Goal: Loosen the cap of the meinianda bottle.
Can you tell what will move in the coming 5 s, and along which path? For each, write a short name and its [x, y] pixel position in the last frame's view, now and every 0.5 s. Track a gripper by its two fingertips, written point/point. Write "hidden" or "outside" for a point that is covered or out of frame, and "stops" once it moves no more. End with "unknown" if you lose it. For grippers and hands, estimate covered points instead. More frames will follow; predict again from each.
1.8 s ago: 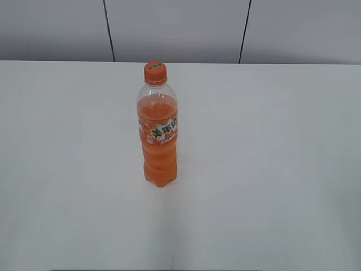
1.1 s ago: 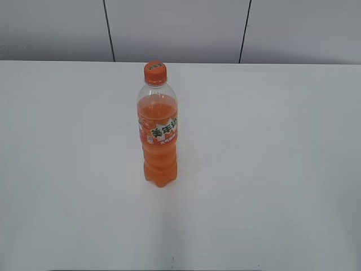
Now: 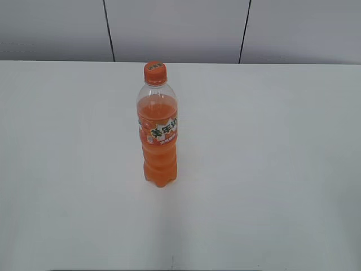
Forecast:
robot's left gripper: outside outside outside outside outside outside outside outside outside outside outside/[2, 81]

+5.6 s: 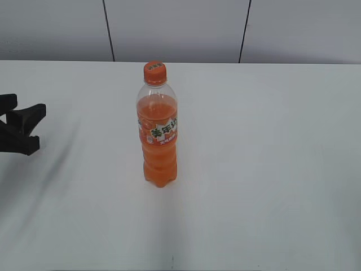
orange Mirinda soda bottle with orange cap: [158, 128] [158, 128] [158, 128] [158, 128] [158, 128] [158, 128] [158, 128] [159, 131] [160, 137] stops
robot's left gripper: [17, 99]/[37, 107] [63, 127]/[77, 140] [99, 132]/[106, 152] [121, 128]/[126, 151] [140, 133]/[146, 155] [159, 142]/[164, 165] [162, 142]/[168, 164] [164, 145]/[168, 163] [166, 152]/[168, 171] stops

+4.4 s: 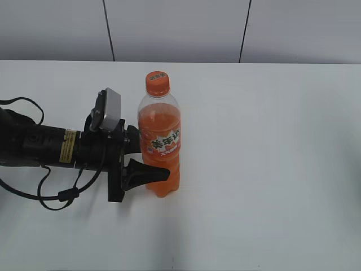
robot's right gripper: outside outside [322, 42]/[349, 44] [211, 50]/[238, 48] [146, 62]/[174, 57] [138, 65]/[166, 60] [137, 79]/[164, 73] [137, 85]/[163, 79] [140, 95]/[166, 88] [140, 95]/[166, 88] [138, 91]/[164, 85]

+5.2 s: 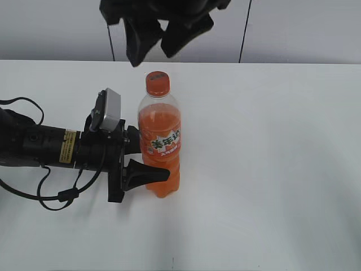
robot's right gripper: [131, 69]/[158, 64] [131, 69]/[157, 64] [135, 81]/[158, 75] [140, 91]/[162, 84] [142, 90]/[161, 84] [143, 89]/[159, 84] [150, 94]/[151, 79] [157, 94]/[146, 79] [155, 97]/[141, 72] [141, 75]/[149, 48] [143, 59]/[178, 56]

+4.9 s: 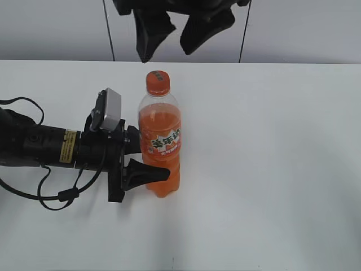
robot's right gripper: [139, 60]/[173, 56] [136, 72]/[170, 70] [135, 82]/[168, 78] [141, 85]/[162, 83] [141, 88]/[156, 82] [154, 89]/[151, 74] [155, 88]/[149, 73] [136, 80]/[134, 54] [136, 59]/[165, 57] [136, 73]/[165, 71] [139, 81]/[167, 78]

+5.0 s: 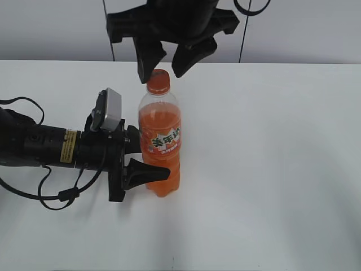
robot's right gripper: [139, 81]/[167, 78] [143, 84]/[161, 81] [144, 88]/[156, 78] [149, 91]/[148, 76] [152, 93]/[143, 77] [150, 96]/[140, 77] [140, 96]/[130, 67] [126, 58]/[151, 43] [138, 56]/[171, 52] [136, 81]/[164, 76] [140, 85]/[167, 79]

